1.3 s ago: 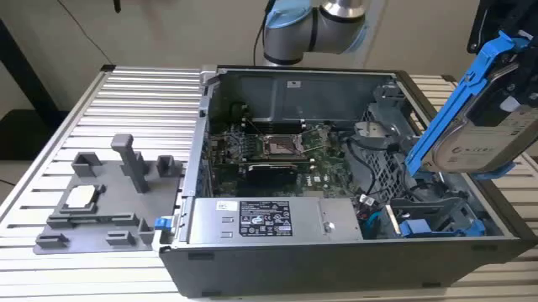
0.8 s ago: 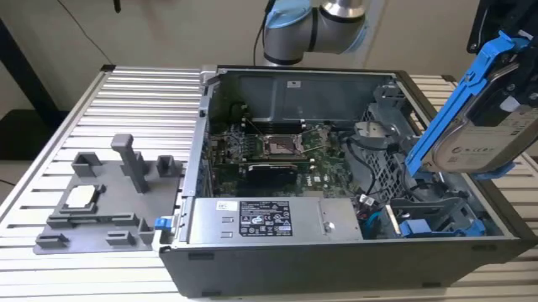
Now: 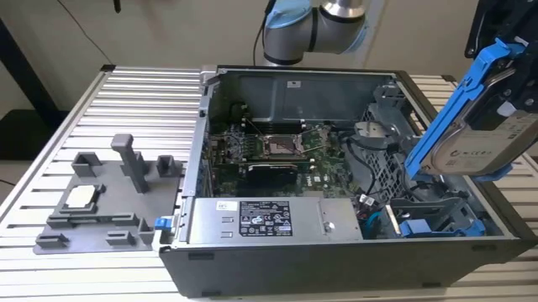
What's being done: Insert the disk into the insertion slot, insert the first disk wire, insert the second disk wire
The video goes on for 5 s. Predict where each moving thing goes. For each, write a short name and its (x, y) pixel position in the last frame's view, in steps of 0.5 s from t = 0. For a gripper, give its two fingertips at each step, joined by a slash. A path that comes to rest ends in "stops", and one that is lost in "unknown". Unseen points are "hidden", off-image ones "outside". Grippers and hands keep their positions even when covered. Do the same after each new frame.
hard disk in blue caddy: (497, 117) (494, 121) (491, 125) (488, 129) (485, 133) (483, 137) (481, 140) (479, 144) (477, 147) (475, 151) (472, 157)
gripper: (466, 112)/(480, 128) (464, 117)/(478, 132) (462, 121)/(475, 136) (460, 125)/(473, 140) (458, 128)/(470, 144) (455, 132)/(468, 147) (453, 135)/(466, 150) (452, 138)/(464, 154) (451, 142)/(462, 157) (449, 147)/(461, 162) (448, 151)/(459, 166)

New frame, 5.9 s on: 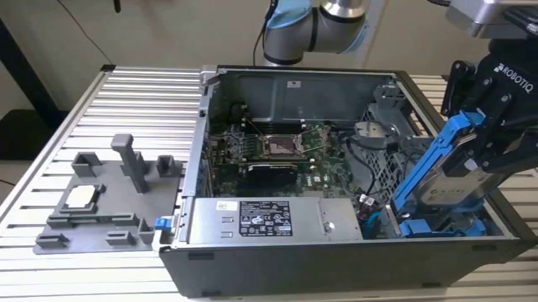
hard disk in blue caddy: (467, 166) (465, 169) (463, 172) (461, 175) (459, 179) (456, 184) (452, 187) (450, 190) (449, 193) (447, 195) (435, 208)
gripper: (443, 158)/(454, 174) (442, 162)/(452, 177) (440, 166)/(450, 181) (438, 169)/(448, 184) (436, 172)/(445, 187) (432, 177)/(442, 192) (429, 181)/(438, 196) (426, 184)/(435, 199) (424, 187)/(433, 202) (424, 188)/(433, 203) (423, 184)/(435, 206)

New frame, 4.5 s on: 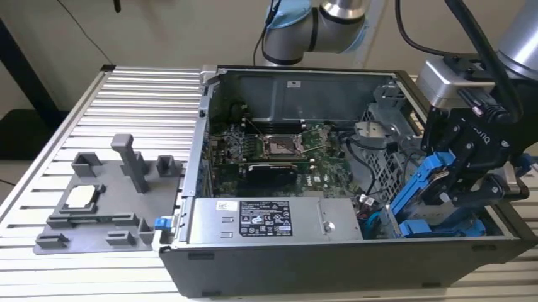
hard disk in blue caddy: (447, 195) (435, 208) (422, 222) stops
gripper: (424, 188)/(433, 203) (423, 184)/(435, 206) (425, 179)/(439, 203) (426, 177)/(441, 202) (428, 176)/(443, 201) (431, 176)/(446, 200) (433, 175)/(449, 199) (437, 174)/(453, 198) (442, 174)/(458, 197) (445, 173)/(462, 196) (447, 171)/(465, 194)

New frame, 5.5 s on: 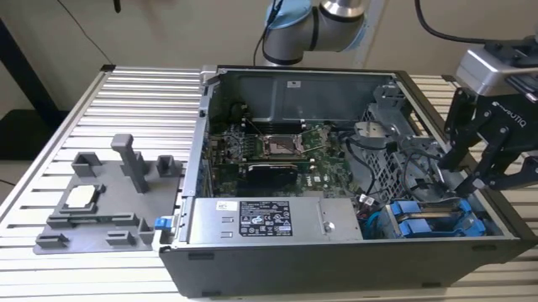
gripper: (447, 167)/(464, 190) (447, 164)/(464, 186) (448, 161)/(465, 183) (450, 160)/(467, 181) (452, 159)/(469, 181) (451, 158)/(467, 179) (452, 157)/(468, 177) (453, 155)/(469, 175) (453, 155)/(468, 175) (454, 155)/(469, 175) (456, 159)/(465, 171)

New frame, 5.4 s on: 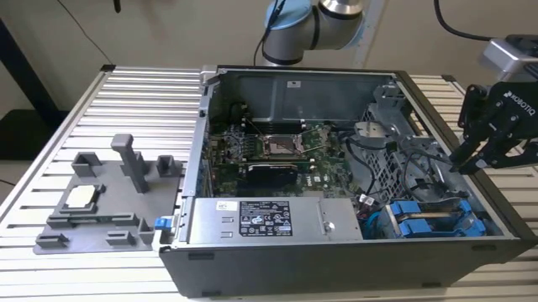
gripper: (457, 159)/(466, 171) (457, 159)/(466, 171) (459, 162)/(464, 169) (459, 163)/(463, 168) (458, 165)/(461, 170) (454, 170)/(458, 175) (451, 174)/(455, 180) (450, 179)/(454, 185) (450, 182)/(454, 188) (450, 185)/(454, 191) (448, 188)/(452, 194)

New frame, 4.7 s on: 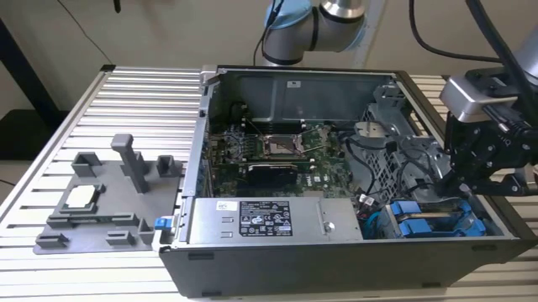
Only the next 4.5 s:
gripper: (449, 187)/(453, 192) (447, 189)/(451, 194) (448, 190)/(452, 196) (449, 192)/(453, 198) (449, 194)/(453, 200) (449, 195)/(453, 201) stops

